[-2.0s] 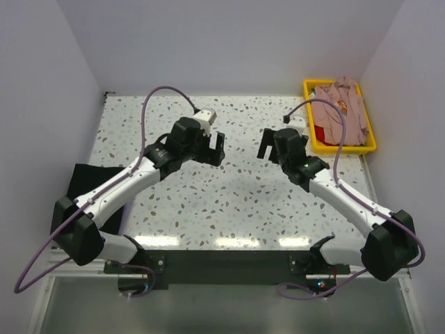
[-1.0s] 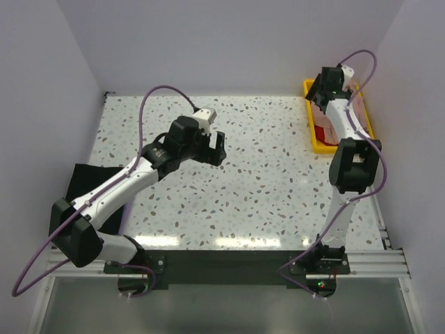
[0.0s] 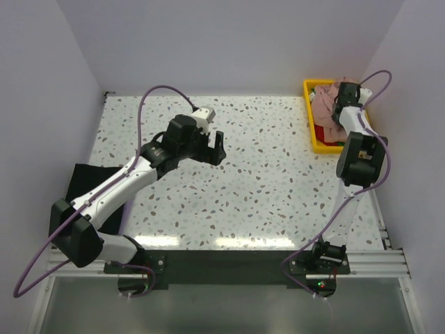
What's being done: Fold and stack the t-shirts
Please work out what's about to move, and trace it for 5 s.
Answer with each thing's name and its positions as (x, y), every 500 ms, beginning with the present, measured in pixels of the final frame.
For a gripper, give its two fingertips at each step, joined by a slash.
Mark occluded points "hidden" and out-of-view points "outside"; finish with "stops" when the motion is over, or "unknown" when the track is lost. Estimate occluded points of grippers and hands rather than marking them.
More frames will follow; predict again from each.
pink t-shirt: (340, 113) (340, 107) (328, 101) (268, 128) (250, 150) (250, 150) (250, 150) (250, 150) (247, 150) (244, 150) (242, 150)
robot's left gripper: (203, 147)/(225, 153) (203, 147)/(225, 153) (203, 146)/(225, 151) (194, 136)/(218, 138) (212, 171)/(230, 172) (212, 176)/(228, 176) (207, 176)/(218, 175) (210, 174)/(218, 173) (214, 172)/(214, 172) (203, 169)/(203, 169) (200, 168)/(200, 168)
robot's right gripper: (342, 121)/(344, 123) (349, 112)/(349, 112) (334, 72)/(334, 72) (289, 72)/(290, 73) (272, 136)/(285, 140) (270, 140)/(283, 144) (267, 140)/(279, 144) (267, 140)/(279, 144) (258, 142)/(270, 145) (235, 145)/(246, 143) (245, 145)/(245, 145)

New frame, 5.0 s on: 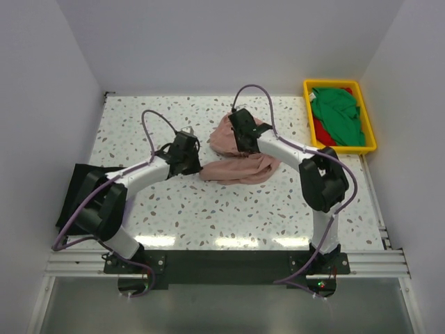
pink t-shirt: (242, 150) (233, 136) (221, 117) (231, 114) (236, 119) (229, 121) (224, 74) (234, 113) (238, 131) (238, 131) (233, 133)
robot's left gripper: (200, 168)/(200, 168) (175, 121)/(175, 121) (134, 84)/(134, 84) (128, 77)/(128, 77) (115, 50)/(115, 50) (147, 44)/(147, 44) (103, 15)/(103, 15) (155, 128)/(157, 124) (153, 165)/(161, 157) (160, 168)/(167, 161) (162, 164)/(162, 164)
robot's right gripper: (245, 145)/(245, 145) (281, 68)/(281, 68) (321, 61)/(321, 61) (341, 57)/(341, 57) (377, 41)/(377, 41) (303, 37)/(303, 37) (334, 22)/(334, 22) (296, 163)/(301, 167) (293, 154)/(303, 161) (293, 146)/(303, 153) (292, 150)/(302, 156)

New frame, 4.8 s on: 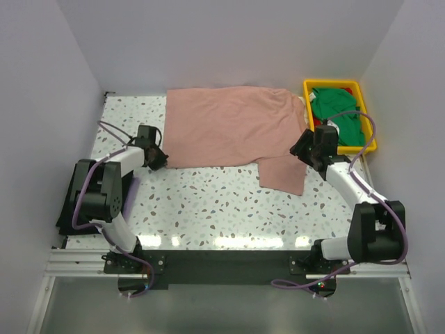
pink t-shirt: (238, 131) (223, 139) (222, 139) (222, 139) (222, 137) (226, 137) (223, 134) (216, 101) (225, 91) (229, 124) (229, 139)
robot's left gripper: (165, 164)/(165, 164) (139, 161)/(139, 161) (142, 162)/(142, 162) (143, 163)/(143, 163) (137, 153)/(137, 153) (107, 106)/(107, 106) (95, 59)/(95, 59) (122, 29)/(122, 29) (110, 45)/(110, 45) (143, 141)/(143, 141) (145, 169)/(145, 169)
robot's right gripper: (292, 149)/(302, 155) (292, 154)/(301, 160) (285, 166)/(293, 171) (285, 170)/(288, 172) (294, 150)/(294, 150) (333, 109)/(333, 109) (353, 75)/(353, 75) (298, 43)/(298, 43) (309, 55)/(309, 55) (301, 134)/(301, 134) (299, 174)/(299, 174)

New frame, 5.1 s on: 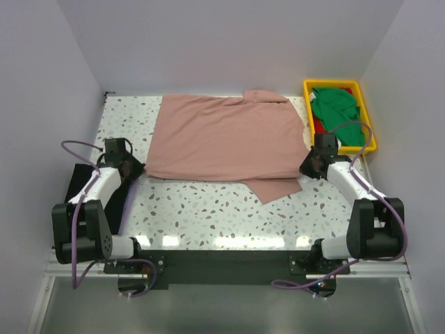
robot's left gripper: (144, 170)/(144, 170) (147, 171)/(147, 171) (150, 171)/(150, 171) (150, 172)/(150, 172) (145, 180)/(145, 180) (144, 179)/(144, 179) (148, 154)/(148, 154) (151, 142)/(151, 142) (153, 140)/(153, 140) (153, 138)/(153, 138) (154, 136)/(154, 136)
robot's right gripper: (302, 171)/(303, 171) (301, 175)/(309, 181) (298, 186)/(304, 190) (302, 188)/(302, 188) (303, 195)/(303, 195) (304, 191)/(304, 191) (296, 156)/(296, 156) (295, 136)/(295, 136) (304, 134)/(304, 134) (303, 133)/(303, 133) (302, 132)/(302, 132)

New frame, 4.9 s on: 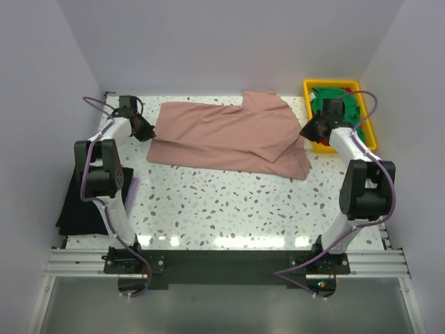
pink t-shirt: (229, 136) (229, 135) (229, 135) (229, 134) (229, 134) (229, 134) (229, 134) (229, 134) (229, 134) (230, 136) (231, 149)
robot's left gripper: (154, 136)/(154, 135) (154, 136)/(154, 136) (154, 136)/(154, 136) (153, 135)/(153, 135) (147, 138)/(156, 127) (139, 157)/(147, 147) (147, 162)/(154, 154) (151, 159)/(152, 157) (152, 158)/(152, 158) (148, 158)/(148, 158) (144, 179)/(144, 179)
robot's right gripper: (302, 133)/(302, 133) (300, 122)/(300, 122) (299, 119)/(299, 119) (298, 123)/(298, 123) (291, 115)/(299, 121) (296, 146)/(303, 151) (296, 161)/(303, 167) (295, 168)/(303, 174) (298, 170)/(303, 174) (307, 163)/(307, 163) (312, 181)/(312, 181)

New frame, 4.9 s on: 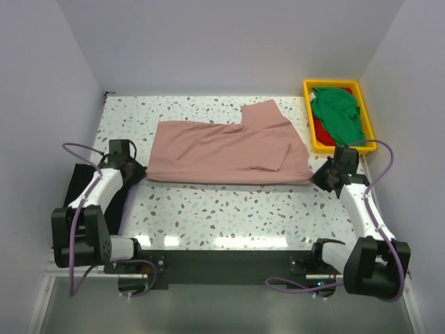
pink t-shirt: (231, 148) (230, 156) (229, 161) stops
robot's left gripper: (144, 175)/(144, 175) (139, 186)/(146, 178) (145, 169)/(153, 162) (149, 164)/(157, 157) (150, 164)/(158, 159) (150, 164)/(158, 159) (151, 166)/(159, 160) (149, 167)/(158, 161) (154, 162)/(161, 157) (156, 165)/(156, 165) (152, 163)/(152, 163)
robot's right gripper: (312, 179)/(312, 179) (304, 182)/(312, 189) (274, 174)/(284, 177) (270, 175)/(279, 179) (270, 177)/(272, 178) (266, 163)/(266, 163) (254, 153)/(254, 153) (247, 149)/(258, 152) (261, 149)/(274, 154) (269, 176)/(281, 181) (275, 177)/(286, 183)

